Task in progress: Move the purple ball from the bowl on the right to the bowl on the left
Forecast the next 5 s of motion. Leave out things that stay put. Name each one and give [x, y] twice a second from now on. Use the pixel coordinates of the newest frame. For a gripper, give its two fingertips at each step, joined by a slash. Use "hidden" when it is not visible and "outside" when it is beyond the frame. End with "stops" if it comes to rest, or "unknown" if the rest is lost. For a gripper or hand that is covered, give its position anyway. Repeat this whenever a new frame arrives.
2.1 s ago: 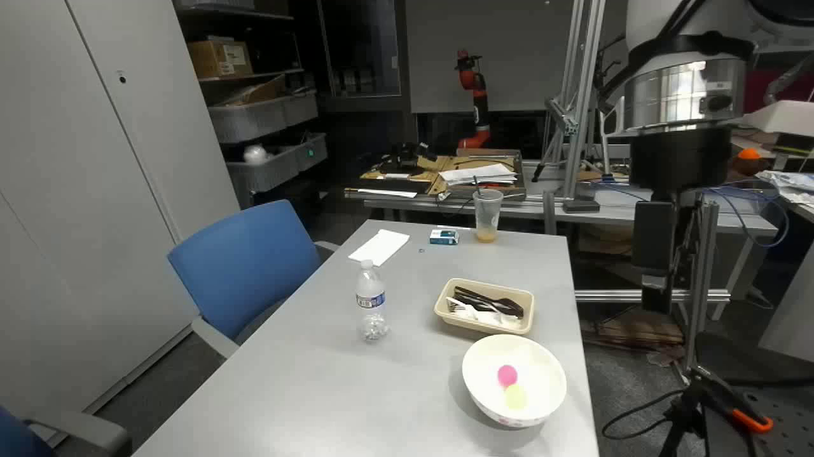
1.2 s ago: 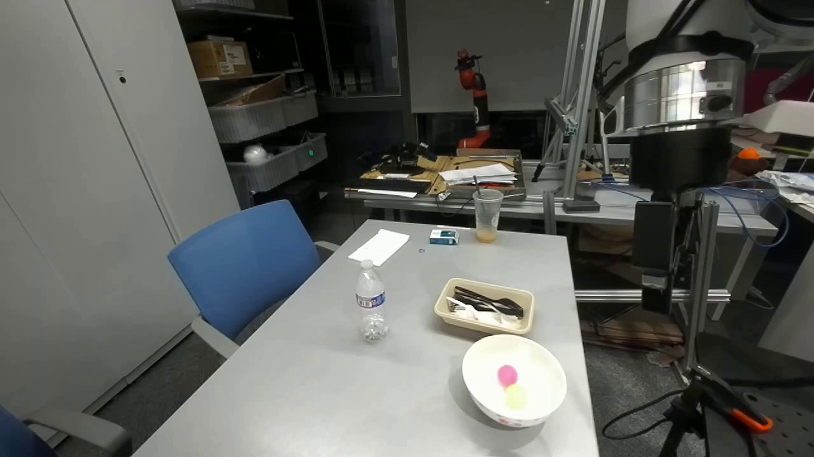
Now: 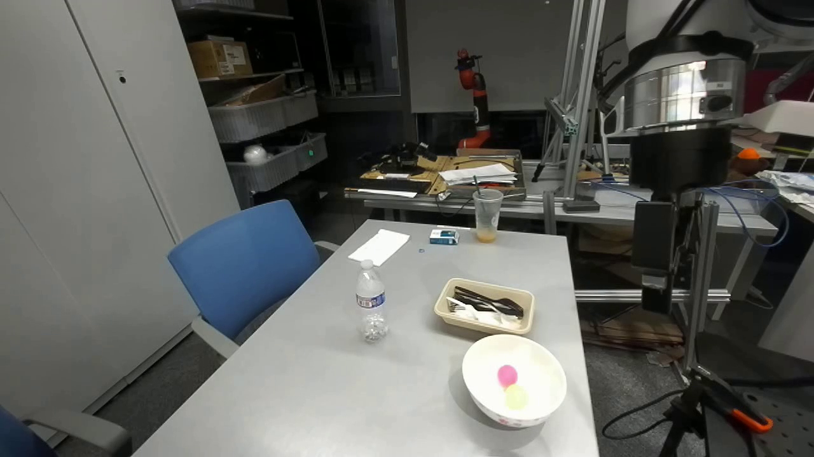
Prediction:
gripper: [678, 284]/[656, 307] [678, 284]/[656, 307] [677, 282]/[657, 308] [635, 257]/[617, 285] [599, 252]/[582, 281] [597, 256]/[580, 285] [613, 263]/[597, 295] [602, 285]/[584, 317] [600, 285]/[581, 316] [597, 286]/[575, 316] [565, 310]/[539, 338]

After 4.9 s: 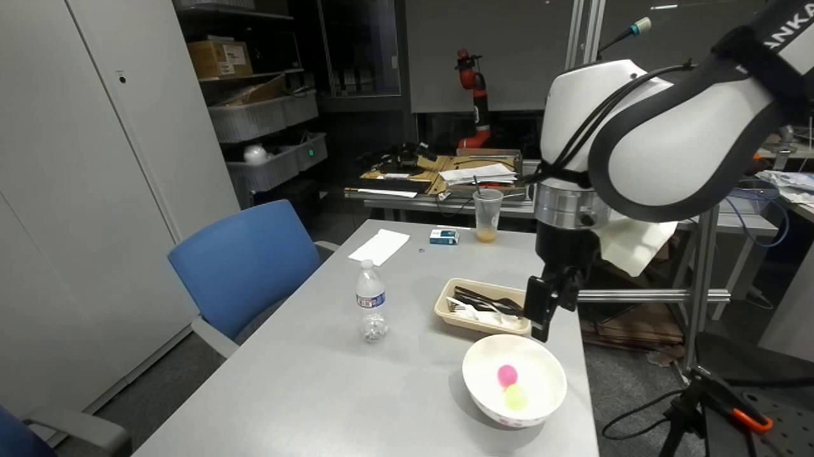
gripper: [567, 308]/[541, 336] [563, 312]/[537, 341] [565, 322]/[537, 350] [550, 323]/[514, 344] [549, 333]/[508, 349] [544, 337]/[502, 350] [543, 336]/[501, 350] [542, 337]/[501, 351] [536, 358]/[494, 371] [522, 358]/[482, 370] [520, 360]/[480, 372]

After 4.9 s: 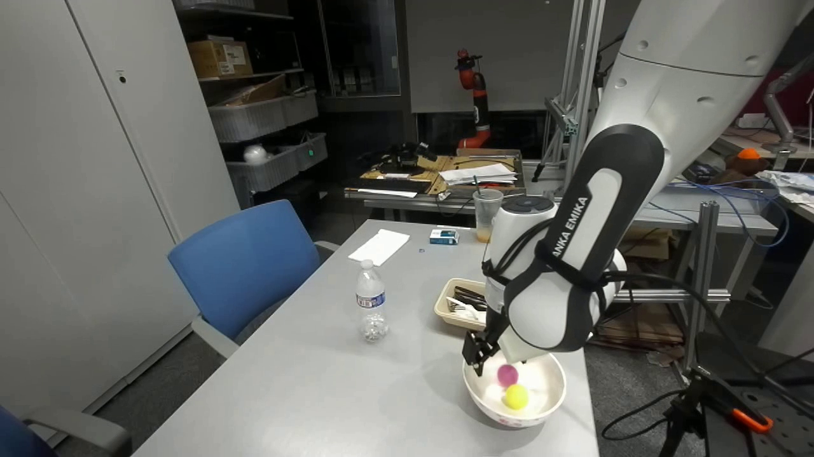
purple ball: [507, 376] [507, 376] [507, 376] [507, 376] [506, 376] [509, 370] [506, 368] [491, 370] [477, 372] [480, 410] [495, 456]
gripper: [520, 360]/[480, 372] [521, 361]/[481, 373] [522, 362]/[482, 374] [517, 367]/[489, 375] [512, 370]/[497, 375] [518, 368]/[503, 373] [513, 362]/[499, 367] [498, 365]/[484, 371] [478, 363]/[464, 367] [479, 396]/[466, 400] outside

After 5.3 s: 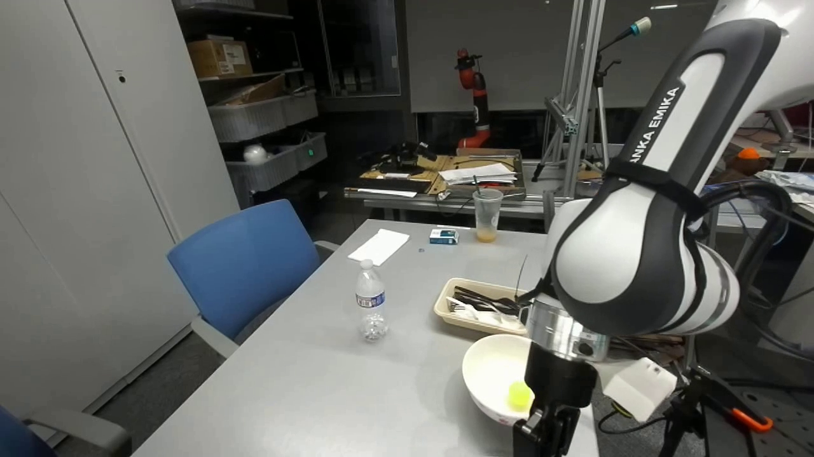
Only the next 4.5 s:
gripper: outside outside outside outside outside [535, 429]/outside [519, 354]/[505, 398] [498, 321]/[483, 364] stops

